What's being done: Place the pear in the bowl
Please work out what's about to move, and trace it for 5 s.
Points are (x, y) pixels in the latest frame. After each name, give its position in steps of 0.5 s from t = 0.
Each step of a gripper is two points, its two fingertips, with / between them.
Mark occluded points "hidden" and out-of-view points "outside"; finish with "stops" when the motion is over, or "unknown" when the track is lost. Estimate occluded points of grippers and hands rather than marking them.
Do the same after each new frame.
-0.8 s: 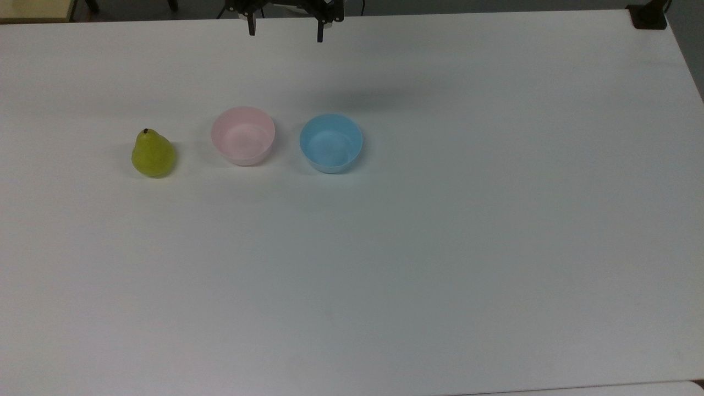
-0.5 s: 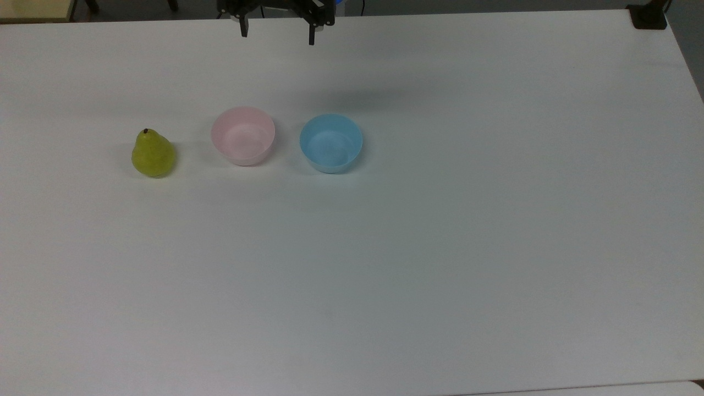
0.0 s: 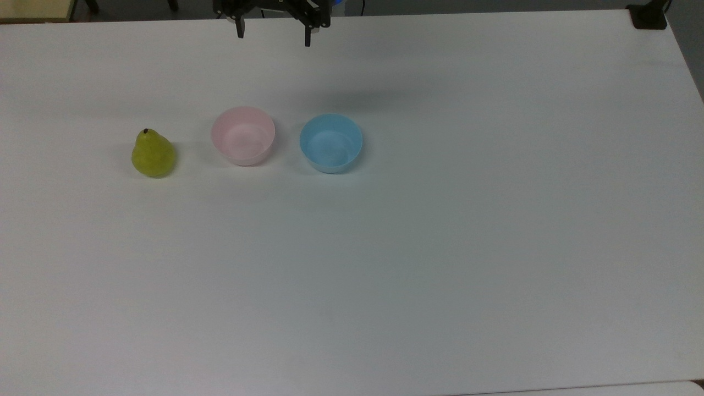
green pear: (154, 154) (154, 154) (154, 154) (154, 154) (154, 154) (150, 153) (146, 135) (180, 121) (230, 122) (241, 126) (241, 134)
gripper: (243, 35)/(303, 43) (200, 53)/(260, 60) (149, 86)/(206, 92) (128, 128)/(180, 132) (125, 147)/(173, 150) (131, 155)/(163, 157) (123, 140)/(156, 143) (160, 116)/(193, 117) (214, 122)/(246, 125) (223, 125)/(255, 127) (223, 131)/(257, 133)

